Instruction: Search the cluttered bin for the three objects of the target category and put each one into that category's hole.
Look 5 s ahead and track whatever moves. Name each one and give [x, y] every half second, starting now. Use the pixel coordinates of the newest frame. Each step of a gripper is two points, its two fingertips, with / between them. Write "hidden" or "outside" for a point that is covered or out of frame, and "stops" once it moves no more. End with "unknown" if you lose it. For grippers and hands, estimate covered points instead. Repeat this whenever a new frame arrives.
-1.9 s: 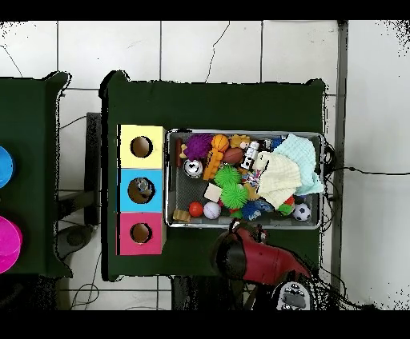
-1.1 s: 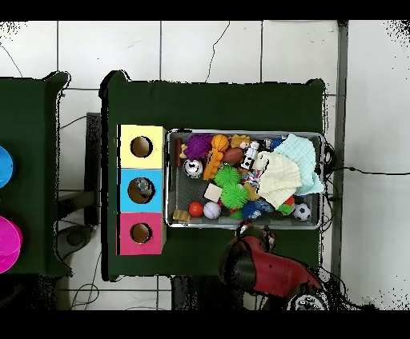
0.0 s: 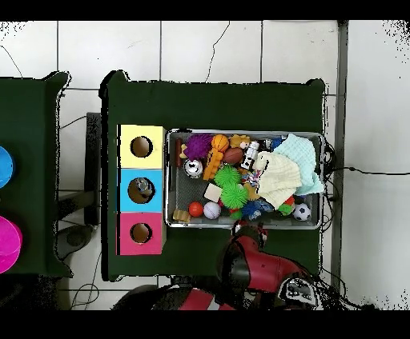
blue spiky ball: [252, 210] [252, 209] [253, 205] [245, 203] [235, 200] [224, 197] [235, 204] [241, 206] stops
green spiky ball: [234, 196] [234, 195] [233, 194] [227, 192] [219, 190] [211, 188] [215, 193] [221, 199] stops
pale wooden cube: [213, 193] [213, 193] [210, 191] [205, 189] [197, 186] [191, 185] stops
white baseball: [212, 210] [212, 210] [212, 210] [208, 210] [202, 209] [193, 208] stops
small red ball: [196, 209] [196, 209] [196, 209] [193, 208] [187, 204] [181, 198] stops
gripper: [252, 217]/[263, 221] [249, 210]/[260, 213] [246, 204]/[257, 206] [237, 202]/[248, 203] [217, 200]/[227, 201] [203, 199]/[213, 199] [210, 205]/[222, 205] [224, 208]/[236, 209] [234, 213]/[247, 214] [247, 228]/[260, 230] [253, 239]/[265, 242]

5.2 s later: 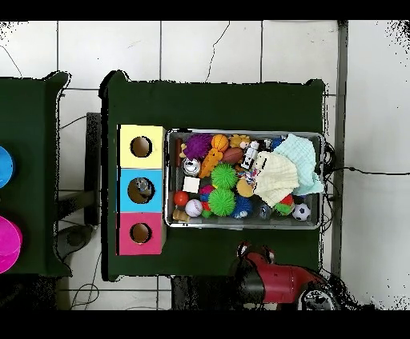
clear faceted crystal: [265, 210] [265, 210] [265, 210] [265, 210] [265, 210] [265, 210] [267, 206] [264, 204] [263, 203] stops
gripper: [256, 240]/[268, 243] [263, 235]/[275, 238] [266, 225]/[279, 229] [265, 221]/[277, 224] [265, 221]/[277, 224] [266, 218]/[278, 221] [264, 215]/[276, 217] [261, 211]/[272, 213] [262, 209]/[267, 210] [265, 209]/[265, 209] [264, 207]/[264, 207]

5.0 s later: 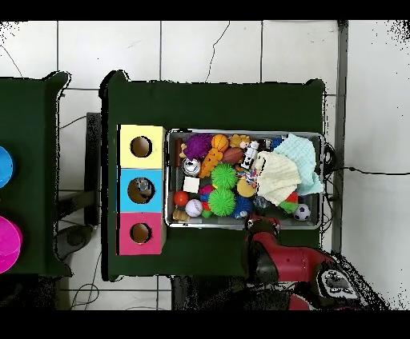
clear faceted crystal: [262, 201] [263, 200] [264, 201] [263, 201] [260, 201] [254, 201] [252, 201] [257, 203] stops
gripper: [264, 208]/[264, 208] [270, 198]/[270, 198] [274, 195]/[274, 195] [265, 197]/[274, 198] [257, 197]/[269, 199] [249, 193]/[261, 194] [247, 195]/[258, 196] [255, 199]/[267, 201] [258, 201]/[270, 203] [259, 201]/[271, 204] [261, 200]/[265, 200]

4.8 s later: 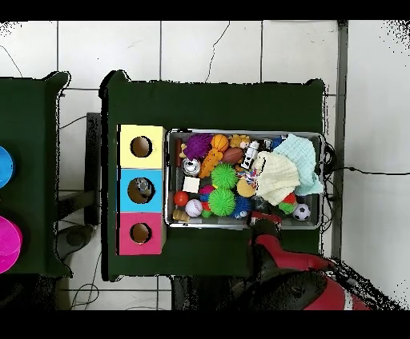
gripper: [259, 201]/[270, 203] [262, 200]/[265, 200] [269, 199]/[270, 199] [284, 200]/[284, 200] [283, 199]/[283, 199] [263, 199]/[267, 200] [249, 197]/[261, 198] [247, 200]/[259, 201] [252, 205]/[263, 207] [257, 208]/[268, 210] [256, 208]/[267, 210]

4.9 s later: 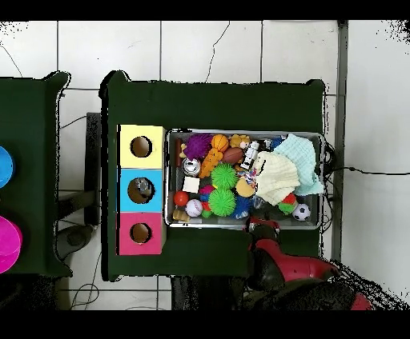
clear faceted crystal: [258, 201] [258, 202] [258, 203] [259, 204] [259, 205] [262, 206] [266, 207] [268, 208] [268, 208] [269, 210] [271, 212]
gripper: [256, 208]/[267, 210] [255, 204]/[267, 206] [256, 203]/[265, 204] [260, 203]/[260, 203] [261, 202]/[261, 202] [267, 200]/[267, 200] [274, 201]/[274, 201] [271, 201]/[272, 201] [263, 199]/[275, 201] [260, 210]/[272, 212] [263, 211]/[274, 214]

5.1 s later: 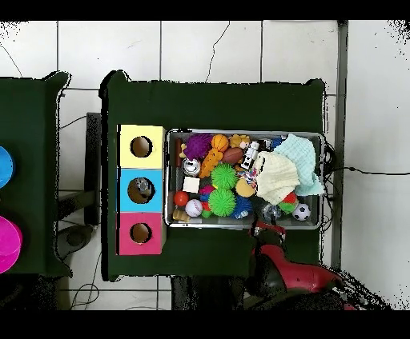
gripper: [263, 211]/[274, 214] [261, 213]/[272, 215] [263, 213]/[274, 215] [268, 214]/[280, 216] [267, 216]/[279, 218] [267, 211]/[278, 213] [270, 210]/[278, 212] [270, 210]/[278, 212] [266, 212]/[274, 213] [269, 214]/[277, 216] [270, 218]/[279, 220]

